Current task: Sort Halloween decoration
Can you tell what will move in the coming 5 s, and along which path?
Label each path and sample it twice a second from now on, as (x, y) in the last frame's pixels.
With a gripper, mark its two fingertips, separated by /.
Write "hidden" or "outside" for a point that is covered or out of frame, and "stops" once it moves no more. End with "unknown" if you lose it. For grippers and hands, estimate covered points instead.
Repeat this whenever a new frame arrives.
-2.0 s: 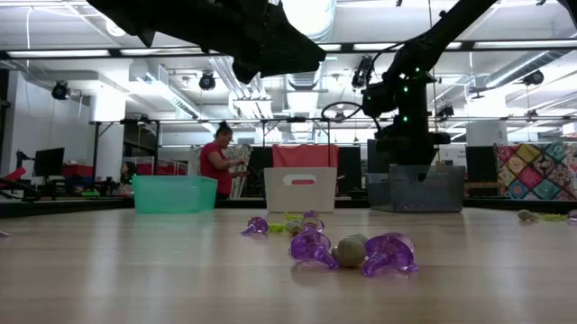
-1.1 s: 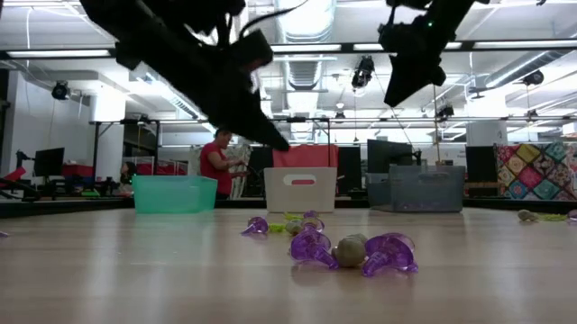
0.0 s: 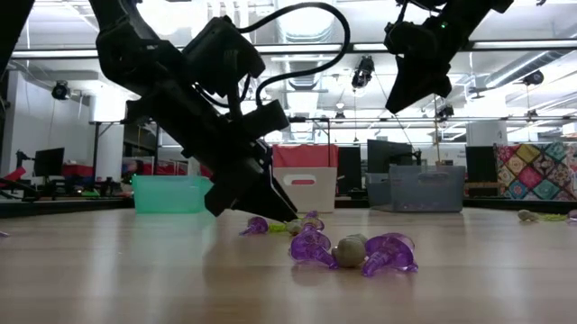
green plastic spider: (293, 217) (288, 218) (267, 162) (215, 146) hidden hidden hidden hidden hidden hidden hidden
robot's left gripper: (291, 215)/(292, 222) (284, 220)/(284, 220) (268, 155)/(268, 155) (210, 135)/(210, 135) (186, 170)/(186, 170) (192, 182)/(192, 182) (193, 182)/(193, 182) (197, 177)/(197, 177) (205, 144)/(205, 144) (218, 128)/(218, 128) (226, 122)/(226, 122)
robot's right gripper: (388, 108)/(390, 111) (387, 108)/(390, 111) (389, 115)/(392, 117) (390, 118)/(392, 120) (390, 118)/(392, 120) (390, 118)/(393, 120) (390, 118)/(393, 120) (390, 118)/(393, 120) (390, 118)/(393, 120) (392, 118)/(394, 121) (552, 158)/(555, 158)

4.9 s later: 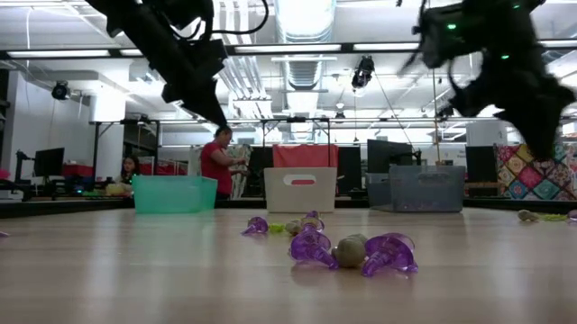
small beige skull: (527, 216) (527, 216) (527, 216) (527, 216) (519, 211) (479, 187) (347, 113) hidden hidden hidden hidden
robot's left gripper: (224, 125)/(224, 125) (227, 121)/(227, 121) (227, 121)/(227, 121) (227, 121)/(227, 121) (228, 121)/(228, 121) (244, 99)/(244, 99) (244, 84)/(244, 84) (214, 56)/(214, 56) (199, 66)/(199, 66) (203, 77)/(203, 77) (208, 92)/(208, 92)
robot's right gripper: (548, 158)/(551, 157) (504, 167)/(510, 167) (518, 199)/(522, 195) (524, 220)/(525, 214) (519, 219)/(519, 218) (465, 182)/(465, 182) (315, 84)/(316, 86) (270, 90)/(271, 90) (304, 158)/(305, 158) (305, 165)/(309, 164) (306, 138)/(310, 138)

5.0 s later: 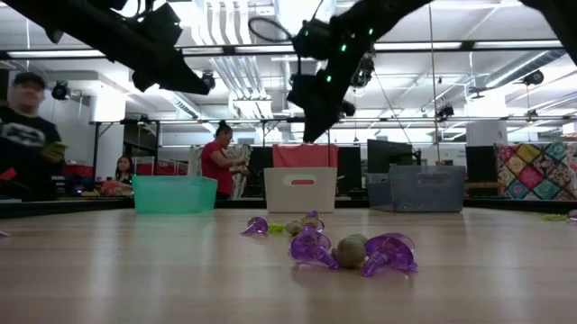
translucent purple spinning top: (312, 216) (312, 216) (312, 216) (312, 216) (312, 216) (312, 216) (317, 213) (325, 201) (333, 184) (339, 175) (339, 176)
robot's left gripper: (208, 92)/(208, 92) (242, 98)/(242, 98) (275, 126)/(278, 121) (301, 176)/(306, 172) (307, 203)/(313, 203) (304, 217)/(309, 219) (308, 219)/(308, 219) (315, 199)/(315, 199) (327, 181)/(327, 181) (333, 174)/(333, 174) (333, 174)/(333, 174)
robot's right gripper: (306, 138)/(310, 138) (347, 98)/(349, 99) (383, 81)/(384, 86) (380, 90)/(381, 95) (380, 93)/(381, 97) (380, 93)/(381, 97) (380, 94)/(381, 98) (380, 120)/(379, 122) (354, 166)/(353, 167) (343, 173)/(343, 174) (343, 175)/(343, 175)

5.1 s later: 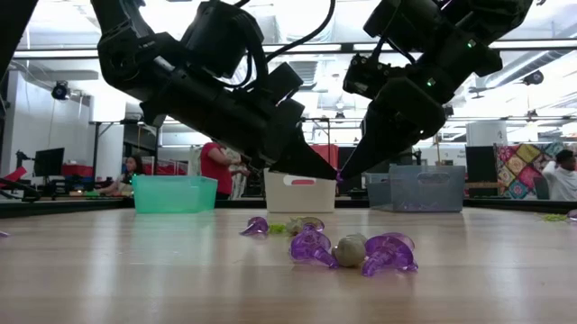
translucent purple spinning top: (339, 176) (352, 190) (373, 208) (385, 213) (385, 213) (385, 213) (384, 213) (382, 214) (380, 214) (378, 212) (368, 180)
robot's left gripper: (333, 174)/(333, 174) (327, 183)/(329, 184) (316, 197)/(321, 199) (307, 187)/(312, 189) (307, 166)/(311, 168) (308, 165)/(311, 167) (309, 163)/(313, 165) stops
robot's right gripper: (343, 175)/(343, 175) (350, 179)/(350, 179) (369, 193)/(369, 193) (380, 188)/(380, 188) (381, 191)/(379, 189) (389, 216)/(383, 212) (385, 217)/(383, 216) (386, 216)/(385, 216) (385, 213)/(380, 212) (374, 212)/(372, 212) (373, 208)/(373, 208)

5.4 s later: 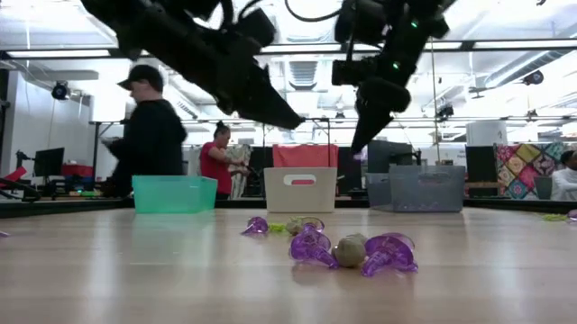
green plastic spider: (302, 221) (302, 221) (302, 221) (302, 221) (302, 221) (302, 221) (303, 217) (304, 217) (304, 216) (302, 202) (293, 165)
robot's left gripper: (295, 126)/(298, 125) (270, 109)/(272, 106) (270, 125)/(272, 124) (273, 155)/(275, 156) (296, 175)/(299, 178) (294, 196)/(297, 201) (293, 219)/(293, 219) (294, 222)/(294, 222) (294, 223)/(294, 223) (290, 217)/(290, 217) (281, 131)/(281, 131)
robot's right gripper: (354, 150)/(354, 150) (398, 160)/(398, 160) (392, 169)/(397, 170) (380, 123)/(386, 126) (378, 91)/(380, 96) (355, 129)/(357, 134) (331, 178)/(332, 179) (318, 197)/(330, 208) (301, 210)/(311, 219) (306, 214)/(306, 214) (297, 157)/(297, 157)

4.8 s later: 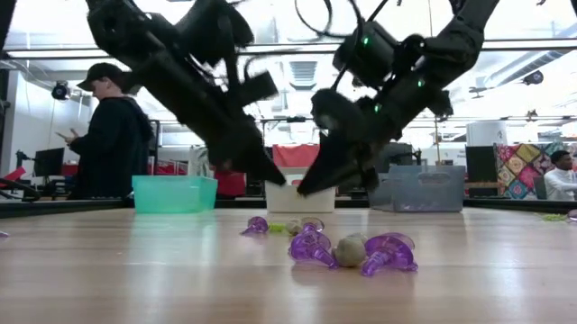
green plastic spider: (301, 193) (280, 123) (263, 68) (265, 71) (268, 75) (269, 78) (270, 76) (267, 75) hidden (250, 222) (250, 222)
robot's left gripper: (283, 181)/(283, 181) (261, 70)/(261, 70) (263, 62)/(257, 50) (277, 68)/(274, 63) (275, 68)/(275, 68) (274, 66)/(274, 66) (274, 65)/(274, 65) (276, 77)/(276, 77) (274, 77)/(274, 77) (244, 140)/(244, 140) (252, 195)/(250, 198)
robot's right gripper: (301, 189)/(301, 189) (282, 100)/(282, 100) (270, 66)/(270, 66) (271, 68)/(271, 68) (272, 71)/(272, 73) (273, 72)/(273, 76) (273, 67)/(273, 82) (275, 61)/(272, 80) (284, 105)/(285, 118) (289, 116)/(291, 127) (289, 116)/(290, 127)

